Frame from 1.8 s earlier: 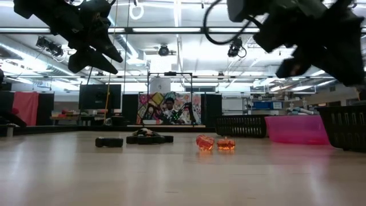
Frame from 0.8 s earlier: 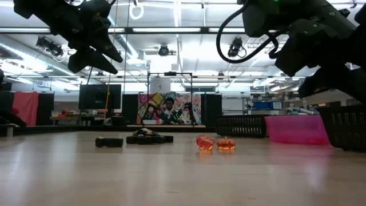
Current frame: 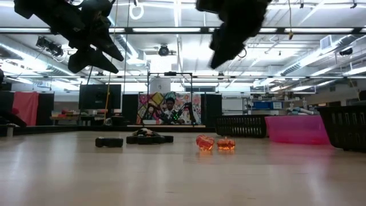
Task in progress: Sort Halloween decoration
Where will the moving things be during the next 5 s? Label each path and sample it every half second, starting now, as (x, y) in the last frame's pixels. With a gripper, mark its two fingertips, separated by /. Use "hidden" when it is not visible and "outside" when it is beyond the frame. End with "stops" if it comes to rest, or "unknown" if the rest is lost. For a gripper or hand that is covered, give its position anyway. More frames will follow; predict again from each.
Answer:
black toy coffin: (109, 142) (109, 142) (109, 142) (109, 142) (109, 142) (109, 142) (109, 142) (110, 143) (148, 128) hidden hidden
robot's left gripper: (118, 70)/(122, 61) (116, 45)/(116, 30) (93, 74)/(92, 59) (87, 64)/(86, 47) (93, 73)/(94, 59) (95, 75)/(97, 61) (95, 75)/(96, 61) (94, 75)/(96, 61) (92, 78)/(93, 65) (91, 84)/(91, 74) (87, 88)/(87, 79)
robot's right gripper: (216, 60)/(212, 68) (174, 70)/(174, 76) (152, 59)/(154, 65) (138, 51)/(142, 59) (119, 107)/(124, 109) (104, 113)/(106, 114) (94, 129)/(101, 128) (106, 152)/(109, 151) (140, 139)/(140, 139) (220, 93)/(217, 95) (336, 70)/(330, 73)

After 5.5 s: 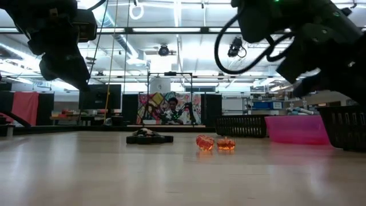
translucent orange pumpkin: (205, 142) (205, 142) (205, 142) (205, 142) (205, 142) (206, 142) (206, 141) (218, 126) (244, 104) (287, 102) (295, 122)
robot's left gripper: (86, 88)/(87, 79) (86, 88)/(87, 79) (91, 84)/(92, 74) stops
robot's right gripper: outside outside (293, 71)/(285, 82) (221, 87)/(214, 94) (202, 136)/(193, 133) (208, 153)/(200, 149) (204, 150)/(200, 148) (206, 138)/(202, 136) (247, 103)/(242, 102) (289, 109)/(285, 108) (298, 125)/(292, 125)

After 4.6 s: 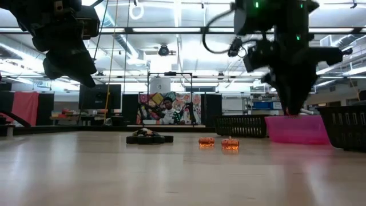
translucent orange pumpkin: (292, 110) (296, 125) hidden hidden hidden hidden hidden hidden hidden hidden hidden
robot's left gripper: (92, 83)/(93, 73) (92, 83)/(93, 73) (92, 83)/(93, 73) (93, 83)/(94, 73) (96, 82)/(97, 72) (102, 83)/(105, 74) (104, 83)/(107, 75) (96, 85)/(97, 75) (97, 97)/(99, 90) (99, 96)/(101, 89) (100, 95)/(101, 88)
robot's right gripper: (293, 116)/(289, 116) (299, 124)/(293, 125) (270, 100)/(264, 103) (220, 78)/(217, 83) (190, 77)/(189, 83) (171, 68)/(173, 75) (166, 70)/(169, 75) (149, 86)/(154, 90) (141, 111)/(148, 111) (138, 116)/(144, 117) (142, 129)/(147, 129)

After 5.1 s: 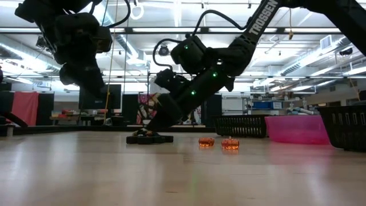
small gray decoration: (142, 132) (141, 132) (139, 132) (138, 132) (135, 133) (142, 133) (162, 132) (166, 133) (168, 133) (170, 130) (186, 115)
robot's left gripper: (100, 95)/(101, 88) (98, 94)/(100, 85) (98, 94)/(99, 85) (101, 93)/(102, 86) (102, 93)/(103, 85) (102, 93)/(103, 85) (102, 93)/(103, 85) (103, 92)/(104, 84) (105, 90)/(107, 81) (105, 90)/(107, 81) (111, 90)/(114, 83)
robot's right gripper: (144, 131)/(148, 130) (150, 137)/(152, 136) (152, 137)/(152, 137) (132, 112)/(135, 113) (129, 133)/(135, 133) (134, 130)/(135, 130) (144, 124)/(145, 124) (163, 117)/(165, 118) (168, 135)/(171, 134) (164, 138)/(165, 137) (182, 116)/(183, 116)

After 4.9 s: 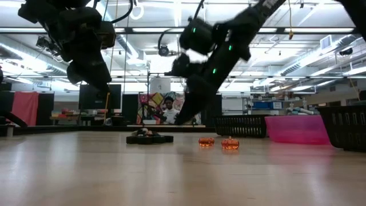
small gray decoration: (178, 121) (214, 94) hidden hidden hidden hidden hidden hidden hidden hidden hidden
robot's left gripper: (108, 90)/(110, 83) (128, 80)/(132, 72) (129, 78)/(134, 69) (128, 77)/(133, 67) (128, 74)/(133, 64) (116, 76)/(120, 65) (124, 75)/(129, 64) (117, 76)/(122, 64) (115, 78)/(120, 66) stops
robot's right gripper: (177, 125)/(178, 125) (210, 97)/(211, 97) (229, 111)/(233, 112) (221, 102)/(225, 105) (180, 75)/(185, 80) (165, 53)/(170, 62) (153, 25)/(159, 36) (144, 84)/(150, 91) (161, 127)/(164, 126) (159, 141)/(164, 139) (165, 142)/(166, 141)

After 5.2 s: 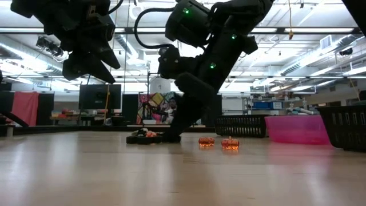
black toy coffin: (172, 139) (173, 139) (173, 139) (173, 139) (172, 139) (193, 129) (245, 105) (304, 87) (352, 89) hidden hidden
robot's right gripper: (170, 138)/(171, 137) (195, 100)/(195, 101) (171, 118)/(171, 119) (166, 129)/(167, 128) (166, 134)/(168, 133) (169, 138)/(169, 138) (188, 113)/(188, 113) (310, 82)/(309, 85) (361, 95)/(353, 100) (343, 78)/(333, 89) (228, 83)/(221, 91)

